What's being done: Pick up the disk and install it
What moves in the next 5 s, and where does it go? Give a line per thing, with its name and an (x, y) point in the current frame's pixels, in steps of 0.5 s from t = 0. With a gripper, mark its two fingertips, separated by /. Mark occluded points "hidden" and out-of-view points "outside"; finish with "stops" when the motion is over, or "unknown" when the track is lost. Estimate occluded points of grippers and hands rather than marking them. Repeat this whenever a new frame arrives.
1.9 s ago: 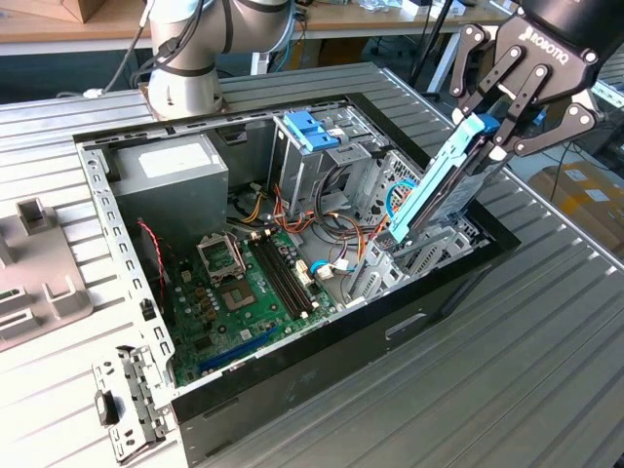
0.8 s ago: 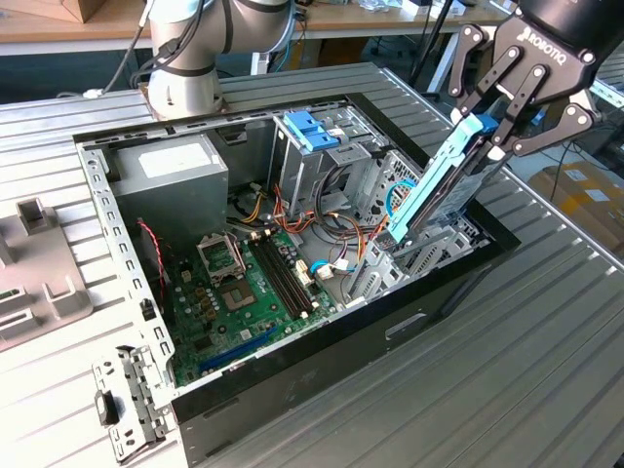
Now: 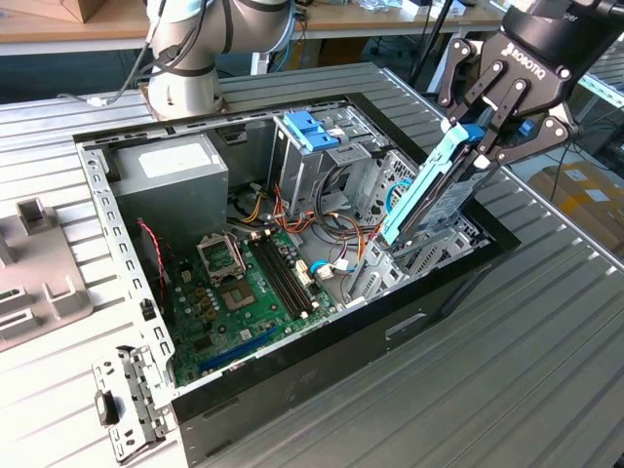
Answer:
hard disk in blue caddy: (454, 178) (453, 179) (451, 181) (449, 182) (449, 184) (448, 186) (447, 187) (447, 188) (446, 190) stops
gripper: (447, 150)/(465, 169) (443, 158)/(461, 176) (441, 157)/(458, 175) (438, 161)/(455, 179) (437, 163)/(454, 182) (436, 166)/(453, 184) (435, 167)/(453, 185) (434, 169)/(451, 187) (433, 171)/(450, 189) stops

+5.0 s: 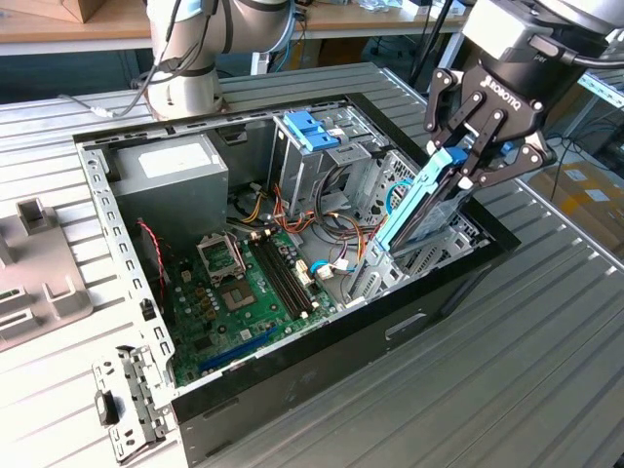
hard disk in blue caddy: (444, 193) (444, 194) (438, 202) (423, 221) (409, 241) (397, 256) stops
gripper: (431, 175)/(448, 193) (430, 176)/(447, 194) (430, 177)/(447, 195) (430, 177)/(447, 195) (430, 177)/(447, 195) (428, 174)/(449, 197) (429, 176)/(448, 196) (437, 186)/(438, 187) stops

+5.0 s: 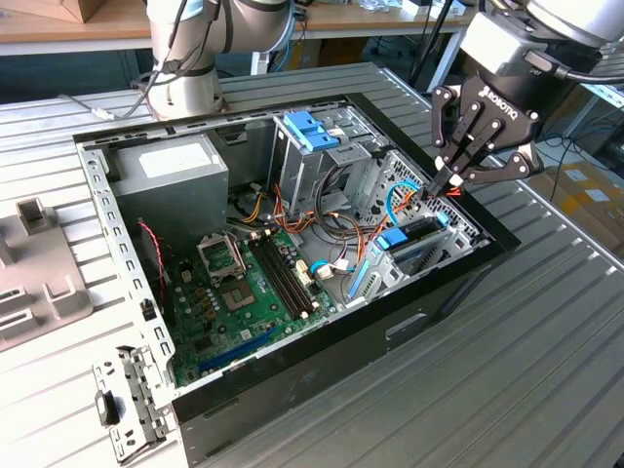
gripper: (438, 190)/(439, 190) (439, 190)/(440, 191) (441, 190)/(441, 191) (443, 191)/(443, 191) (446, 191)/(446, 191) (449, 191)/(449, 191) (450, 194)/(450, 195) stops

